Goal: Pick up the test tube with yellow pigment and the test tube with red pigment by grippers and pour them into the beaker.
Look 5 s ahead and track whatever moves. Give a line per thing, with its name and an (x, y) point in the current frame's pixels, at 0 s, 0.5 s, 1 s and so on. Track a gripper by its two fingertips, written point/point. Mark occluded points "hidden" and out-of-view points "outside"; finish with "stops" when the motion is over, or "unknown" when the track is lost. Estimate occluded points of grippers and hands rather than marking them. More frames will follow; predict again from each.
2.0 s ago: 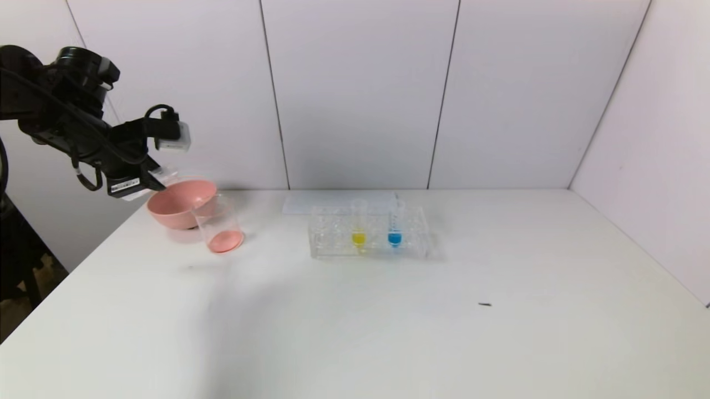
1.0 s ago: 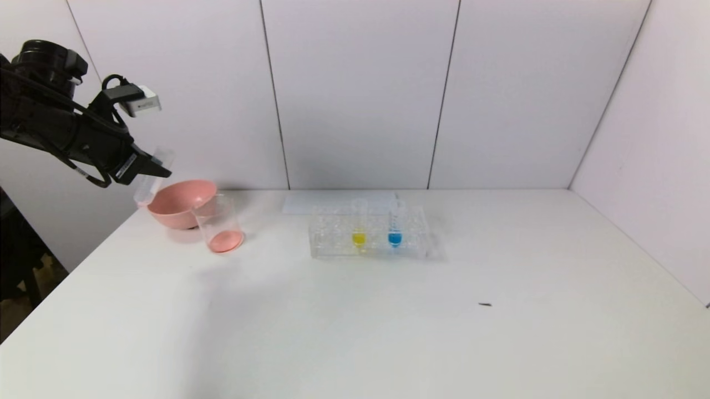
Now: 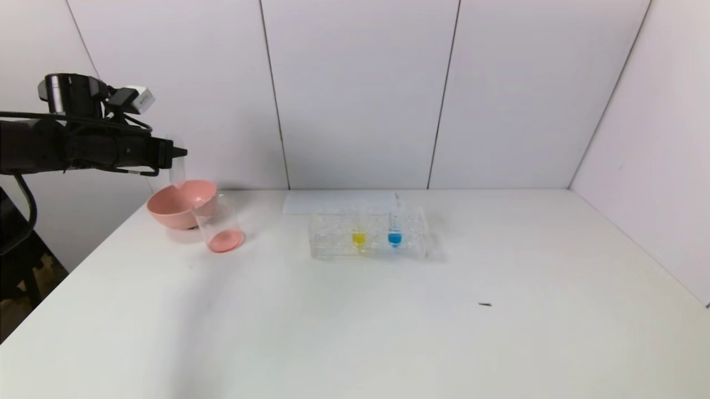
empty clear test tube: (176, 162) (186, 168) (190, 174) (187, 178) (181, 183) (184, 193) (189, 205) stops
robot's left gripper: (174, 151)/(183, 153) (182, 156)/(191, 157) (188, 164)/(196, 164) (184, 168)/(192, 168) (176, 172)/(185, 173) (173, 175)/(183, 176) (162, 174)/(193, 175) (156, 169)/(193, 171) (151, 157)/(191, 160) (144, 149)/(189, 152) (139, 154)/(191, 160)

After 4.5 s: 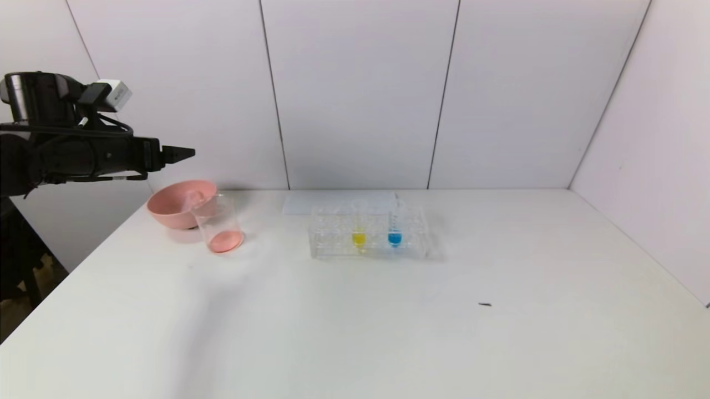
robot's left gripper: (144, 149)/(189, 152) (139, 153)/(190, 159) (145, 175)/(198, 184) (157, 184)/(209, 196) (173, 191)/(223, 205) (210, 201)/(259, 215) (259, 201)/(304, 216) (299, 200)/(344, 214) (322, 206)/(366, 219) (329, 209)/(373, 220) (333, 208)/(377, 217)

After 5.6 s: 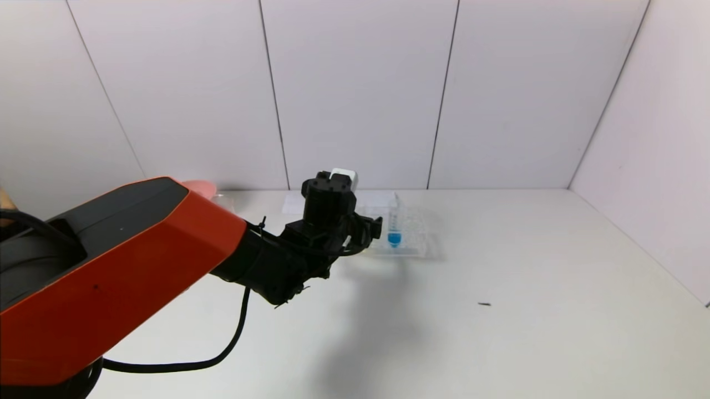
test tube with yellow liquid: (358, 226) (358, 226) (358, 225) (358, 223) (358, 218) (355, 203) (341, 188) (323, 172) (293, 149) (246, 133) (202, 125)
robot's left gripper: (335, 210)/(378, 220) (341, 211)/(378, 220) (356, 216)/(366, 219) (356, 216)/(366, 218) (355, 207)/(365, 209) (354, 191)/(364, 194) (350, 176)/(361, 179) (329, 165)/(341, 168) (289, 138)/(301, 141) (244, 123)/(256, 125) (194, 113)/(207, 115)

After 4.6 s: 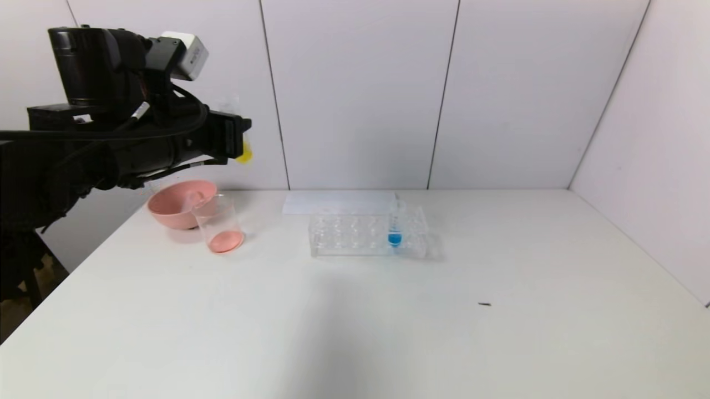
test tube with yellow liquid: (236, 131) (194, 124) (169, 129) (145, 135) (148, 144) (153, 154) (160, 164) (163, 172) (164, 177) (166, 182) (166, 188)
robot's left gripper: (233, 120)/(245, 123) (186, 112)/(199, 114) (153, 117)/(165, 118) (137, 125)/(149, 126) (140, 136)/(152, 137) (147, 146)/(159, 147) (153, 156)/(164, 157) (158, 163)/(169, 164) (161, 168)/(171, 169) (162, 172)/(172, 173) (163, 181)/(173, 183)

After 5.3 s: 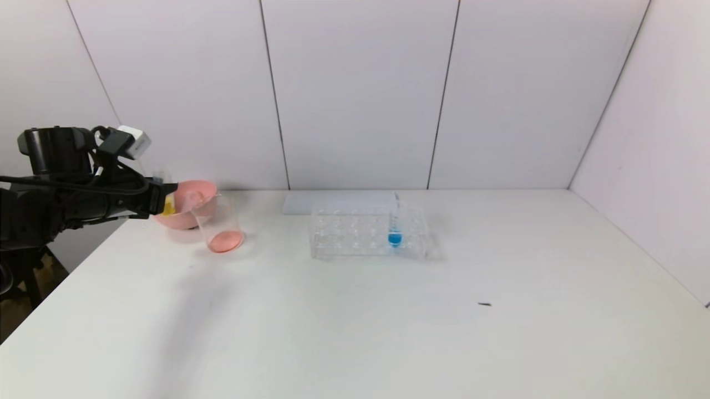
test tube with yellow liquid: (165, 193) (165, 198) (164, 199) (159, 198) (155, 197) stops
robot's left gripper: (162, 183)/(172, 187) (164, 190)/(174, 195) (165, 192)/(173, 198) (164, 194)/(171, 201) (159, 189)/(165, 197) (156, 184)/(161, 193) (158, 186)/(162, 195) stops

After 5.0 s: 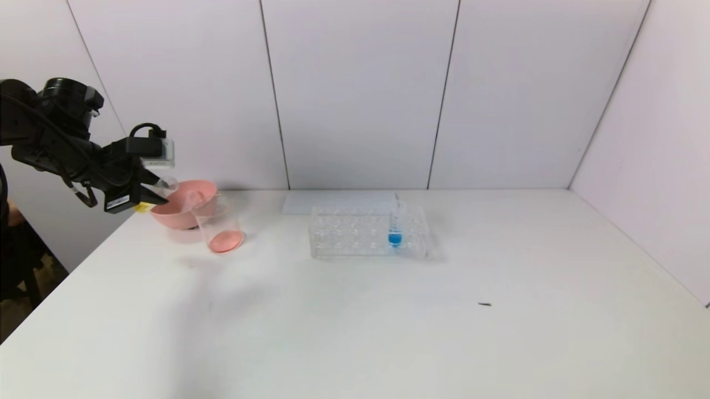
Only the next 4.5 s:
test tube with yellow liquid: (154, 195) (154, 196) (158, 197) (160, 198) (162, 197) (169, 196) (172, 196) (176, 196) (180, 198) (185, 201)
robot's left gripper: (163, 189)/(164, 199) (165, 191)/(164, 201) (166, 192)/(166, 202) (165, 194)/(163, 204) (168, 193)/(166, 203) (172, 192)/(170, 202) stops

